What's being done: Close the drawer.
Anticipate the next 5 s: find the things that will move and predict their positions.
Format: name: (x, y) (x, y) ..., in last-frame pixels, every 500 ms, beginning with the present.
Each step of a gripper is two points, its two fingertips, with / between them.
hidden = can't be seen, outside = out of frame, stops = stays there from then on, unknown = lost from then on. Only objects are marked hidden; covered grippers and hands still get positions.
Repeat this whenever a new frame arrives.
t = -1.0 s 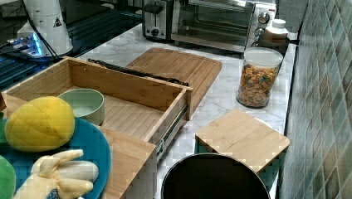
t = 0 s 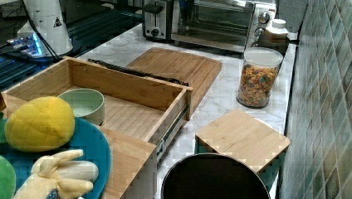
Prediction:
wooden drawer with black handle: (107, 106) (107, 106) (107, 106) (107, 106) (107, 106) (103, 110) (89, 126) (75, 141) (62, 157) stops
black robot gripper: outside outside (173, 43)/(176, 42) (161, 59)/(164, 58) (149, 76)/(152, 74) (136, 80)/(139, 79) (122, 95)/(125, 93) (108, 110)/(112, 108) (95, 125)/(98, 123) stops

